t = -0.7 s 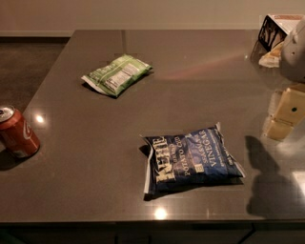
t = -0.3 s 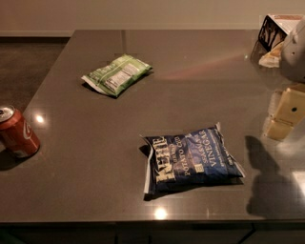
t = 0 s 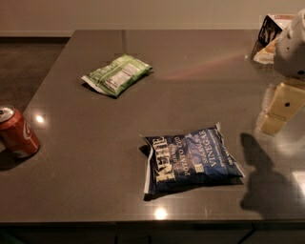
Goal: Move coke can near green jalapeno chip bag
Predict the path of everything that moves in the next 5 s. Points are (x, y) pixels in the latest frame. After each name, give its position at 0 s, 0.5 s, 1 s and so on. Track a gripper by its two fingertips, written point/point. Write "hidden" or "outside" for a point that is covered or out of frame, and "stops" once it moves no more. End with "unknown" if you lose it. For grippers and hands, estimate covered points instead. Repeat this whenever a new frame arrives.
robot gripper with yellow fingers: (262, 136)/(255, 59) (225, 118)/(224, 47) (184, 113)/(185, 44) (142, 114)/(143, 46) (99, 115)/(101, 48) (75, 123)/(88, 57) (51, 131)/(75, 66) (46, 135)/(71, 72) (30, 146)/(60, 86) (18, 152)/(47, 97) (10, 149)/(34, 105)

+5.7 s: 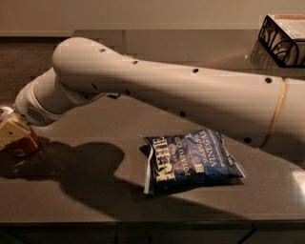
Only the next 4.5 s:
red coke can: (17, 132) (23, 122) (44, 109) (72, 94) (101, 80) (114, 78) (127, 76) (130, 79) (132, 81) (132, 81)
robot gripper with yellow fingers: (0, 146)/(17, 115) (1, 129)/(20, 106) (22, 113)/(40, 93) (53, 96)/(68, 79) (83, 80)/(96, 65) (99, 78)/(110, 64) (115, 77)/(124, 63) (118, 79)/(127, 66) (116, 83)/(130, 64) (113, 86)/(131, 61)

